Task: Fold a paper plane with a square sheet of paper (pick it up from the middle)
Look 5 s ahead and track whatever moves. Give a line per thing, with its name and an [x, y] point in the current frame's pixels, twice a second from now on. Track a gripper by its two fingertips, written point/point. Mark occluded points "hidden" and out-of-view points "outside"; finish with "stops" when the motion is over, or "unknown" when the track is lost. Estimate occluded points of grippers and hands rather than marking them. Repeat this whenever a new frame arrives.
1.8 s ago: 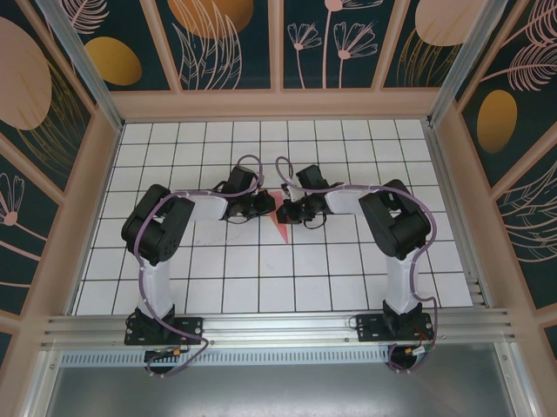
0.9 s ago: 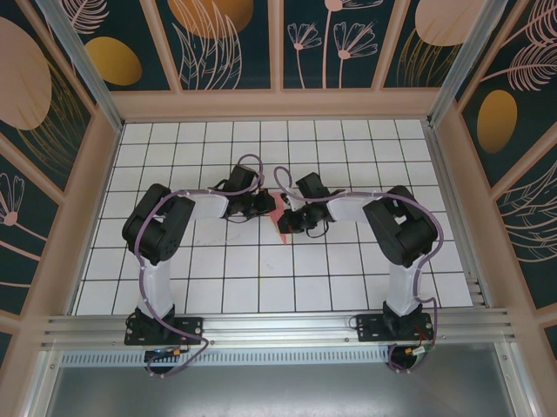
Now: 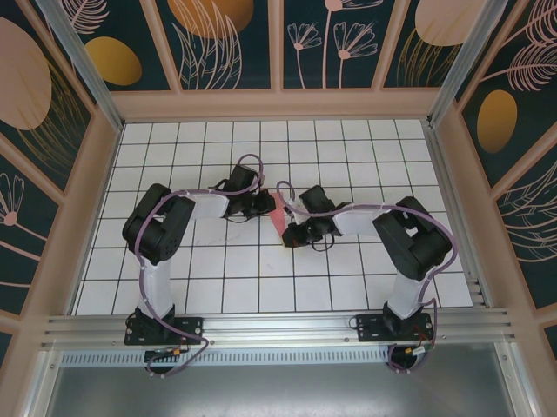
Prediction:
pink folded paper plane: [276, 211] [276, 211] [276, 211] [276, 211] [275, 209] [275, 209] [275, 209] [273, 208] [292, 192] [289, 207] [282, 214]
robot's left gripper: [271, 208]/[273, 207] [272, 208]/[273, 207] [272, 208]/[273, 207] [272, 208]/[273, 207] [269, 204]/[274, 203] [263, 197]/[278, 194] [267, 206]/[278, 205] [268, 204]/[269, 204] [281, 189]/[281, 189] [278, 206]/[278, 205] [273, 210]/[273, 210]
robot's right gripper: [284, 244]/[284, 244] [281, 241]/[282, 241] [278, 237]/[278, 237] [285, 245]/[285, 245] [303, 202]/[313, 203] [327, 196]/[347, 201] [328, 194]/[348, 200] [327, 195]/[347, 201] [325, 190]/[341, 197] [302, 197]/[317, 203] [282, 206]/[289, 208]

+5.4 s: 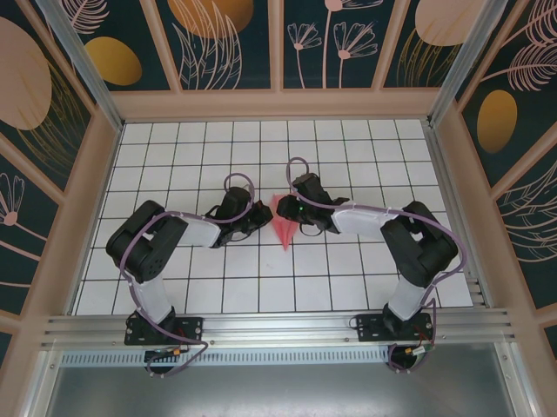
pink folded paper plane: [285, 217] [281, 217] [279, 217] [278, 218] [279, 218] [281, 218] [287, 216] [291, 211] [292, 208] [292, 206] [290, 193]
robot's left gripper: [271, 214]/[271, 214] [269, 216]/[270, 216] [269, 216]/[269, 216] [269, 217]/[269, 216] [269, 217]/[269, 217] [269, 217]/[269, 217] [264, 216]/[270, 213] [242, 209]/[258, 200] [236, 213]/[257, 201] [233, 215]/[256, 202] [224, 214]/[248, 201]
robot's right gripper: [281, 208]/[289, 211] [282, 205]/[295, 209] [278, 216]/[288, 218] [275, 219]/[287, 222] [273, 225]/[284, 227] [276, 229]/[287, 230] [286, 226]/[287, 226] [297, 218]/[297, 218] [293, 218]/[297, 219] [291, 216]/[294, 217] [291, 197]/[292, 197]

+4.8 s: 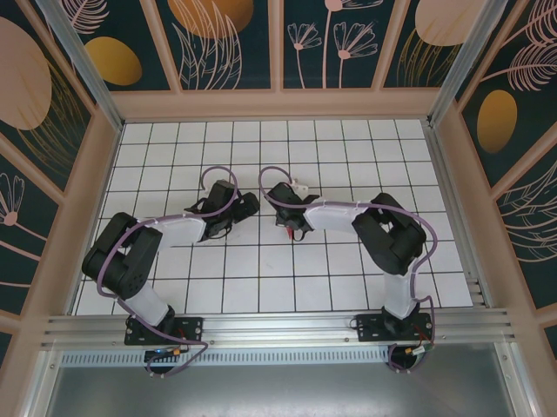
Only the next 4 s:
pink folded paper plane: [292, 204] [285, 184] [281, 179] stops
robot's left gripper: [229, 216]/[253, 203] [221, 213]/[245, 199] [221, 214]/[244, 201] [212, 188]/[236, 173] [159, 177]/[185, 159] [127, 205]/[156, 188] [138, 198]/[168, 188] [150, 191]/[181, 187] [150, 191]/[181, 187]
robot's right gripper: [292, 215]/[293, 215] [288, 183]/[288, 183] [282, 188]/[285, 188] [272, 175]/[288, 174] [345, 145]/[376, 154] [395, 194]/[424, 207] [385, 188]/[415, 197] [376, 186]/[405, 191] [378, 183]/[407, 188]

